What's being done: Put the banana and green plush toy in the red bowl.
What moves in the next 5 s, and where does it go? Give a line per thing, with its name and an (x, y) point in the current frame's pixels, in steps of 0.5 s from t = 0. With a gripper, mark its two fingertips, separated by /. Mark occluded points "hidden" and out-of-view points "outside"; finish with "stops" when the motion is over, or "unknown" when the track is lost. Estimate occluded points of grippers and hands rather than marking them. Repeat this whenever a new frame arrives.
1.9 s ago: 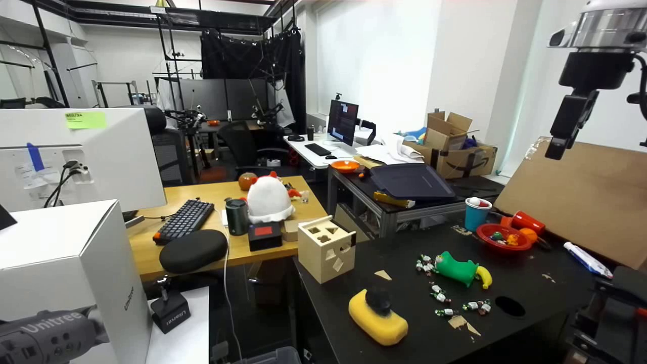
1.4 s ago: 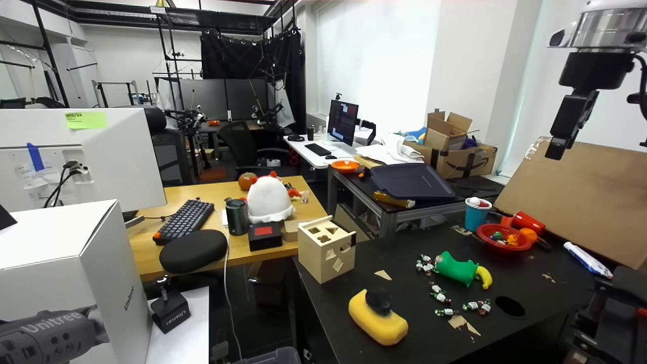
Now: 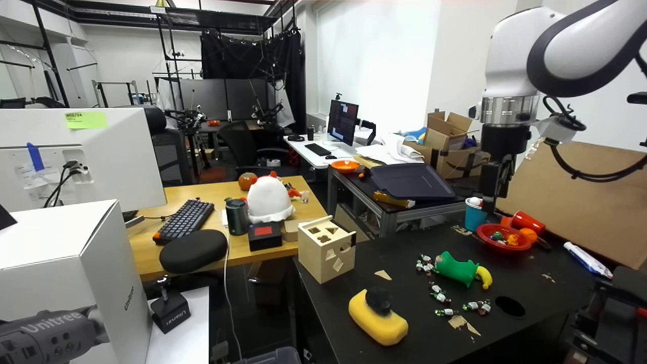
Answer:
gripper: (498, 197)/(487, 211) (483, 214)/(466, 226) (474, 227)/(449, 235) (476, 233)/(446, 234) (486, 235)/(454, 232) (497, 240)/(465, 233) (499, 252)/(466, 245) (498, 251)/(465, 244) (498, 251)/(466, 245) (500, 252)/(468, 244) (502, 256)/(472, 247)

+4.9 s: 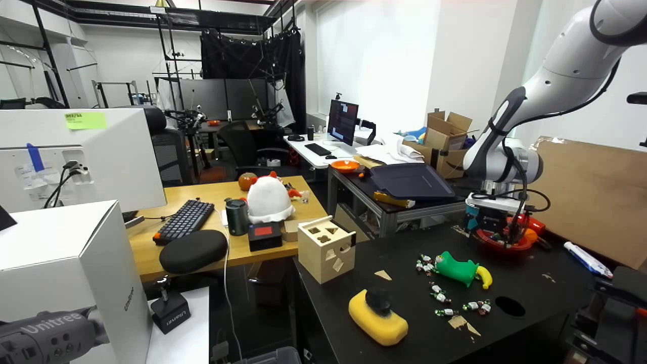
gripper: (502, 254)/(471, 245) (502, 263)/(472, 254) (506, 269)/(477, 261) (510, 275)/(480, 266) (507, 279)/(476, 271) (506, 276)/(476, 267) (511, 270)/(480, 261) (517, 274)/(485, 267) (515, 279)/(483, 274) (515, 280)/(484, 277) (512, 281)/(490, 279)

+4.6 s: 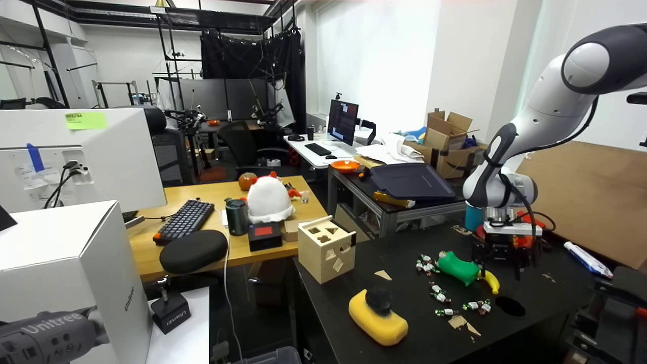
yellow toy banana: (490, 280) (494, 281) (495, 282) (493, 282) (482, 282) (472, 273) (477, 248) (493, 232) (504, 229) (507, 237) (508, 242)
green plush toy: (458, 268) (463, 264) (456, 257) (448, 251) (438, 248) stops
gripper: (516, 279)/(485, 277) (510, 281)/(491, 280) (504, 282)/(496, 282) (500, 285)/(493, 284) (489, 285)/(481, 284) (477, 277)/(470, 275) (481, 250)/(474, 248) (500, 233)/(494, 230) (513, 231)/(507, 227) (518, 233)/(510, 229) (517, 238)/(495, 227)

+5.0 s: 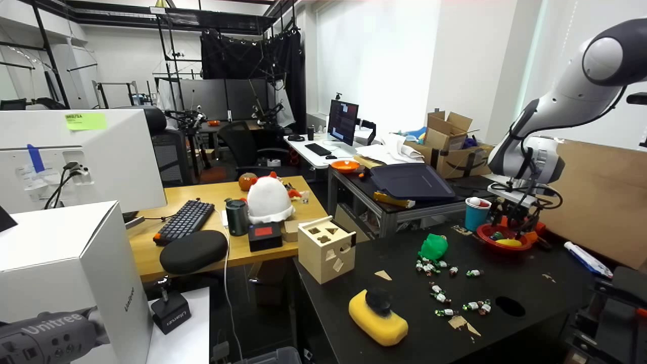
green plush toy: (434, 248) (434, 248) (434, 248) (434, 248) (434, 248) (434, 248) (434, 248) (432, 247) (431, 246) (439, 241) (459, 233)
gripper: (517, 238)/(495, 227) (507, 240)/(482, 229) (496, 242)/(470, 231) (477, 245)/(451, 233) (460, 245)/(435, 233) (451, 246)/(426, 235) (446, 248)/(422, 238) (448, 253)/(426, 245) (440, 251)/(430, 247) (445, 245)/(441, 244) (466, 239)/(462, 237)

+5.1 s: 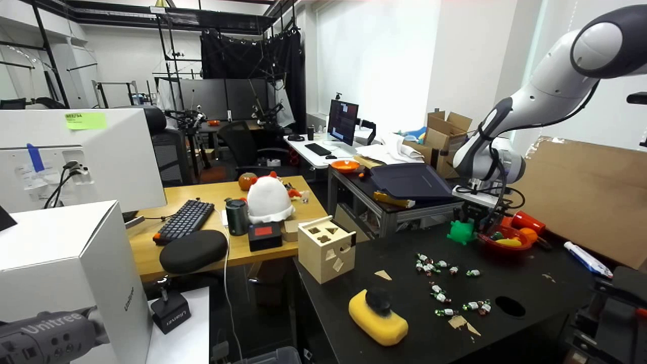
green plush toy: (462, 232) (475, 226) (481, 222) (486, 218) (491, 214) (495, 214) (505, 219) (506, 227) stops
gripper: (468, 238)/(464, 236) (483, 234)/(479, 232) (492, 229)/(488, 227) (500, 225)/(496, 223) (497, 221)/(494, 219) (502, 220)/(499, 218) (513, 225)/(510, 223) (515, 236)/(510, 233) (517, 237)/(501, 227) (515, 227)/(494, 217) (525, 225)/(497, 217)

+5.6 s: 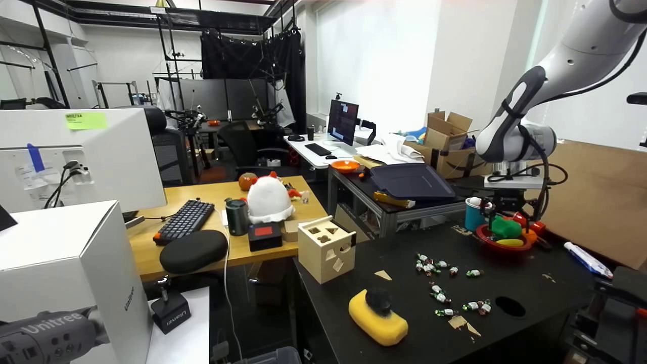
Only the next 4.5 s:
gripper: (525, 232)/(492, 229) (514, 236)/(482, 236) (510, 234)/(480, 238) (500, 232)/(477, 240) (501, 219)/(482, 227) (500, 202)/(483, 207) (482, 200)/(466, 204) (464, 194)/(446, 201) (465, 184)/(447, 195) (466, 180)/(448, 191)

